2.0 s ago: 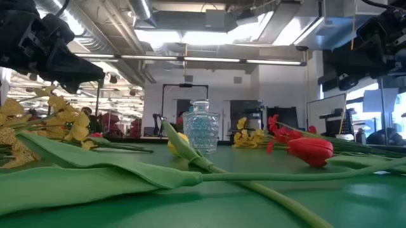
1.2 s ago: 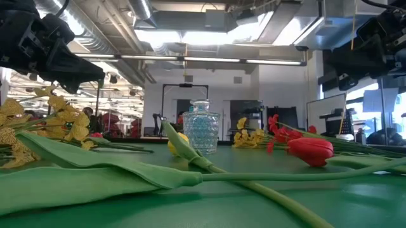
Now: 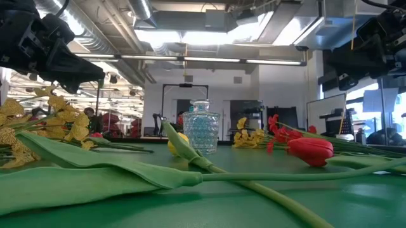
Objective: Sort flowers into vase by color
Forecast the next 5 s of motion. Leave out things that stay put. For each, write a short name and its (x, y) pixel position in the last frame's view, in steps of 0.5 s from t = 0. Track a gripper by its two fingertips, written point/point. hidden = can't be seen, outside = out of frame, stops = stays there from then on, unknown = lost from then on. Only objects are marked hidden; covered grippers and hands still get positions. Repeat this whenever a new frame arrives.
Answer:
robot's right gripper: (328, 62)/(328, 62) (328, 62)/(328, 62) (328, 62)/(328, 62) (328, 62)/(328, 62) (328, 62)/(328, 62) (327, 61)/(326, 62) (320, 38)/(319, 38) (302, 48)/(302, 48) (295, 82)/(295, 83) (335, 119)/(335, 120) (337, 148)/(341, 148)

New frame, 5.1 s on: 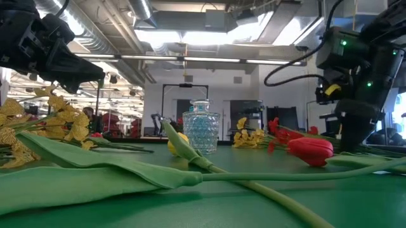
red flower bunch: (309, 141) (304, 134) (274, 92) (239, 20) (231, 8) (221, 16) (212, 24) (204, 33) (201, 47) (198, 60) (195, 71)
robot's right gripper: (340, 154)/(344, 153) (336, 154)/(337, 154) (272, 101)/(272, 101) (231, 18)/(231, 18) (224, 20)/(225, 21) (203, 35)/(203, 36) (198, 41)/(198, 41) (198, 41)/(198, 41) (194, 47)/(194, 48) (191, 57)/(193, 60) (200, 59)/(204, 67)

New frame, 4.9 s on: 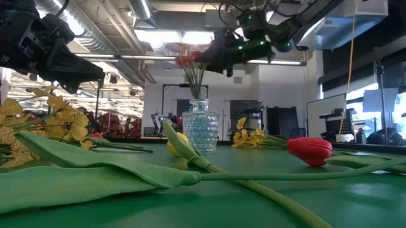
yellow flower bunch: (259, 138) (259, 138) (259, 138) (259, 138) (259, 138) (259, 138) (260, 139) (264, 135) (255, 41) (265, 3) (222, 3)
robot's right gripper: (196, 59)/(200, 67) (230, 69)/(234, 77) (270, 112)/(275, 117) (273, 127)/(277, 130) (278, 130)/(282, 132) (281, 133)/(287, 132) (297, 150)/(303, 149) (297, 145)/(298, 146) (269, 53)/(268, 54) outside (213, 10)/(212, 11)

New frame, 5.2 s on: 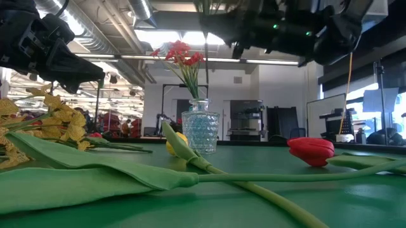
yellow flower bunch: (208, 3) (200, 15) (190, 26) (178, 39) (170, 48) stops
robot's right gripper: (201, 22)/(201, 23) (194, 50)/(194, 50) (193, 54)/(194, 59) (204, 69)/(206, 78) (276, 68)/(268, 85) outside/(389, 116) outside outside outside outside/(403, 130) outside

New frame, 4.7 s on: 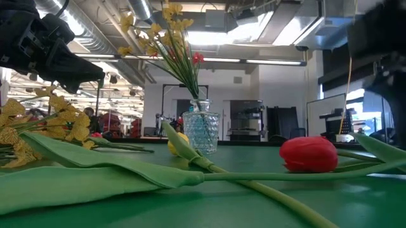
red tulip: (341, 155) (341, 155) (303, 80) (277, 54) (251, 28) (230, 21) (217, 41) (204, 62) (200, 68) (196, 67) (195, 67)
robot's right gripper: outside outside (341, 101)/(341, 101) outside outside (218, 30)/(218, 30) (207, 40)/(207, 40) (203, 68)/(203, 69) (203, 69)/(203, 76) (216, 61)/(215, 72) (232, 30)/(229, 43)

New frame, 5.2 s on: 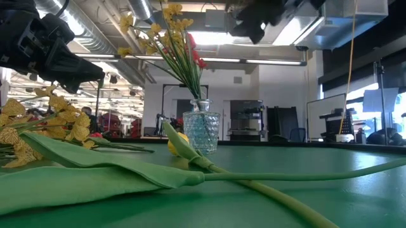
yellow flower bunch: (170, 49) (170, 49) (170, 49) (170, 49) (170, 49) (170, 49) (170, 50) (169, 51) (172, 49) (173, 49) (180, 43)
red flower bunch: (76, 141) (76, 141) (76, 141) (76, 141) (76, 141) (74, 141) (74, 141) (74, 141) (65, 141) (33, 89) (30, 54)
robot's left gripper: (103, 73)/(101, 70) (106, 58)/(104, 54) (106, 68)/(104, 63) (102, 94)/(106, 81) (79, 127)/(88, 120) (65, 137)/(77, 130) (88, 98)/(86, 92) (73, 133)/(70, 138) (67, 142)/(65, 147) (55, 96)/(55, 96) (42, 37)/(42, 37)
robot's right gripper: (239, 17)/(231, 33) (247, 18)/(239, 36) (245, 20)/(238, 36) (243, 16)/(235, 32) (243, 17)/(235, 32) (242, 21)/(235, 35) (244, 23)/(237, 37) (244, 24)/(237, 38) (244, 24)/(237, 38) (244, 24)/(237, 38) outside

